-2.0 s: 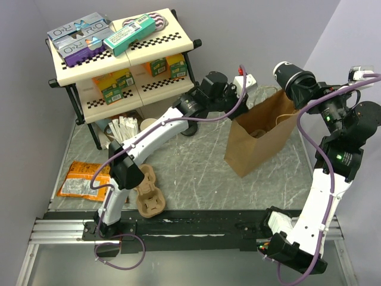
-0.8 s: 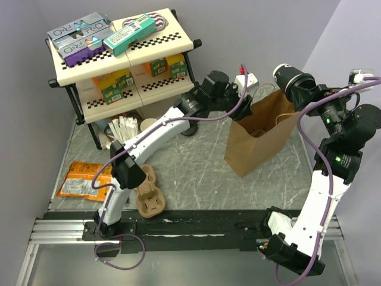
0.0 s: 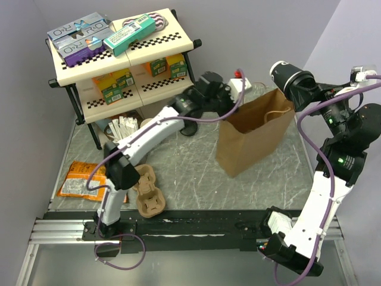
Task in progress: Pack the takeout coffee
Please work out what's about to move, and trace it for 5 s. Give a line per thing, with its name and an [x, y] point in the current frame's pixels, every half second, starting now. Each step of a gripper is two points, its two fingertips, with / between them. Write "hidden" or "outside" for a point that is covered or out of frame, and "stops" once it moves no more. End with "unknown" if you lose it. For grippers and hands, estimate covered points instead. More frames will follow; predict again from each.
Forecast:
brown paper bag: [253, 132] [219, 124] [214, 132] [215, 130] [221, 135] [215, 129] [219, 119] [215, 135] [216, 141] [215, 146] [212, 147]
black lidded coffee cup: [291, 80] [267, 98] [256, 123] [254, 132] [259, 118] [263, 67] [258, 88] [250, 132] [244, 144] [230, 154] [227, 153]
cardboard cup carrier: hidden [209, 129] [209, 136] [210, 144] [213, 149] hidden hidden [211, 137] [211, 139] [209, 143] hidden
robot's left gripper: [238, 109]/[238, 109] [210, 104]/[210, 104] [202, 115]/[202, 115] [203, 111]/[203, 111] [204, 116]/[204, 116] [200, 107]/[200, 107] [199, 105]/[199, 105] [198, 122]/[198, 122] [200, 129]/[200, 129] [197, 135]/[197, 135] [196, 142]/[196, 142]
robot's right gripper: [292, 85]/[313, 82] [271, 107]/[290, 93] [261, 136]/[278, 114] [258, 145]/[274, 122] [262, 127]/[277, 103] [262, 70]/[282, 55] [258, 97]/[277, 77] [251, 147]/[263, 124] [249, 157]/[254, 132] [234, 167]/[230, 146] [231, 171]/[227, 150]

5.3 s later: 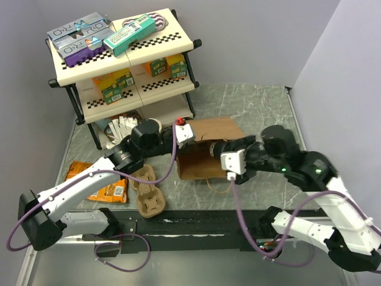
brown paper bag: [211, 148] [222, 156] [229, 160] [230, 159] [225, 146] [224, 144] [225, 149] [226, 152] [226, 151] [235, 127] [233, 140]
black lidded coffee cup: [226, 151] [246, 125] [270, 102] [288, 91] [289, 92] [292, 91] [293, 91] [292, 91] [291, 89] [296, 86] [297, 83]
robot's left gripper: [196, 142]/[196, 142] [201, 125]/[201, 125] [199, 110]/[204, 128] [227, 145]/[226, 167] [231, 127]/[231, 127] [222, 121]/[222, 121] [221, 127]/[220, 147] [211, 96]/[216, 119] [217, 121]/[217, 122] [220, 101]/[220, 101] [217, 104]/[220, 113]
robot's right gripper: [232, 164]/[230, 142] [252, 133]/[263, 108] [265, 116]/[283, 95] [277, 106]/[301, 88] [279, 107]/[304, 90] [280, 104]/[305, 88] [283, 105]/[307, 89] [281, 102]/[306, 87] [280, 100]/[304, 85] [283, 97]/[308, 83] [287, 92]/[312, 79]

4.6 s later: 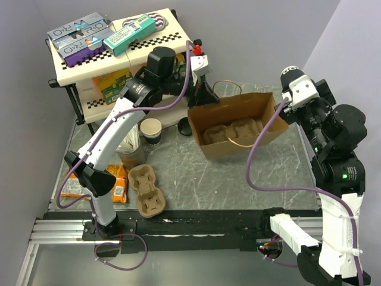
brown paper bag: [236, 125] [232, 141] [232, 148] [232, 149] [231, 148] [227, 146] [225, 145] [228, 152] [230, 158] stops
black lidded coffee cup: [296, 85] [297, 83] [296, 83] [293, 84] [288, 82] [285, 82] [284, 85] [277, 94] [270, 103] [257, 139] [253, 148]
cardboard cup carrier: [231, 133] hidden hidden hidden hidden [218, 155] hidden hidden [222, 158] stops
robot's left gripper: [220, 101]/[220, 101] [216, 105]/[219, 117] [211, 99]/[216, 113] [212, 110]/[215, 119] [215, 117]/[215, 118] [212, 119]/[212, 119] [207, 136]/[207, 136] [215, 148]/[215, 148] [217, 146]/[217, 146] [216, 143]/[216, 143] [215, 143]/[215, 143]
robot's right gripper: [284, 96]/[310, 81] [286, 93]/[312, 79] [284, 96]/[309, 82] [282, 95]/[307, 82] [278, 92]/[301, 78] [276, 91]/[299, 78] [276, 93]/[299, 80] [278, 97]/[301, 85] [267, 114]/[288, 96] [259, 151]/[275, 128] [259, 161]/[273, 134]

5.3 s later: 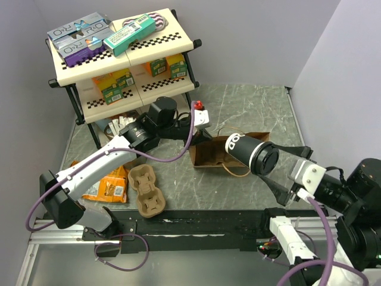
brown paper bag: [229, 151] [230, 155] [230, 155] [230, 154] [230, 155] [230, 167] [233, 167] [231, 158] [224, 159] [223, 152] [223, 154]
black lidded coffee cup: [252, 154] [249, 150] [236, 149] hidden hidden hidden hidden hidden hidden hidden hidden
robot's left gripper: [213, 139]/[213, 139] [213, 137]/[213, 137] [215, 132]/[215, 132] [215, 127]/[215, 127] [213, 137]/[213, 137] [216, 143]/[216, 143] [219, 148]/[219, 148] [214, 132]/[214, 132] [210, 140]/[210, 140] [210, 128]/[210, 128] [209, 141]/[209, 141]
robot's right gripper: [257, 168]/[271, 141] [254, 162]/[264, 138] [241, 161]/[243, 137] [230, 152]/[233, 130] [229, 170]/[229, 149] [229, 175]/[229, 155] [234, 171]/[235, 152] [226, 165]/[227, 146] [222, 166]/[225, 148] [219, 155]/[222, 137] [220, 161]/[222, 143]

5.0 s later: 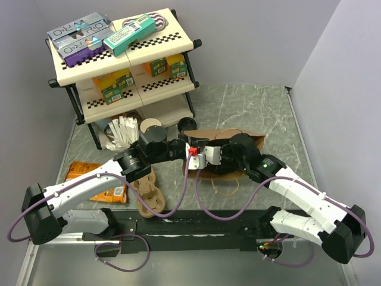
brown paper bag: [223, 154] [227, 157] [227, 155] [227, 150] [227, 147] [226, 145] [226, 144] [226, 143] [226, 143] [228, 144] [230, 146]
robot's left gripper: [209, 140]/[209, 140] [211, 143]/[211, 143] [211, 142]/[211, 142] [210, 141]/[210, 141] [210, 139]/[210, 139] [209, 135]/[209, 135] [209, 136]/[209, 136] [210, 132]/[210, 132] [209, 127]/[209, 127] [211, 128]/[211, 128] [212, 130]/[212, 130]
robot's right gripper: [220, 161]/[222, 142] [226, 163]/[229, 145] [230, 158]/[233, 140] [228, 153]/[231, 136] [228, 151]/[230, 134] [233, 150]/[234, 133] [229, 147]/[229, 130] [227, 142]/[227, 126] [231, 147]/[231, 130] [234, 156]/[235, 134] [235, 160]/[235, 138]

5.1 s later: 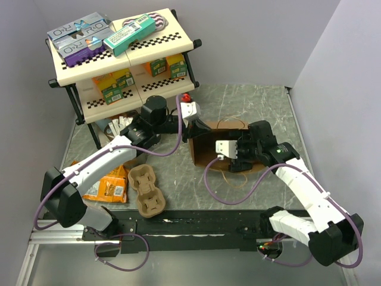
brown paper bag: [230, 147] [228, 145] [227, 143] [228, 144] [227, 142] [227, 140] [227, 146] [225, 145] [223, 145] [220, 143] [218, 142]
robot's left gripper: [212, 130]/[212, 130] [211, 131]/[211, 131] [211, 132]/[211, 132] [211, 132]/[211, 132] [211, 132]/[211, 132] [210, 132]/[210, 132] [211, 136]/[211, 136] [210, 138]/[210, 138] stops
robot's right gripper: [235, 161]/[235, 139] [236, 160]/[233, 141] [236, 156]/[235, 144] [239, 164]/[235, 143] [240, 161]/[235, 141] [238, 155]/[236, 143] [241, 161]/[237, 141] [245, 169]/[238, 149] [241, 164]/[234, 143] [234, 159]/[229, 139] [232, 155]/[228, 139]

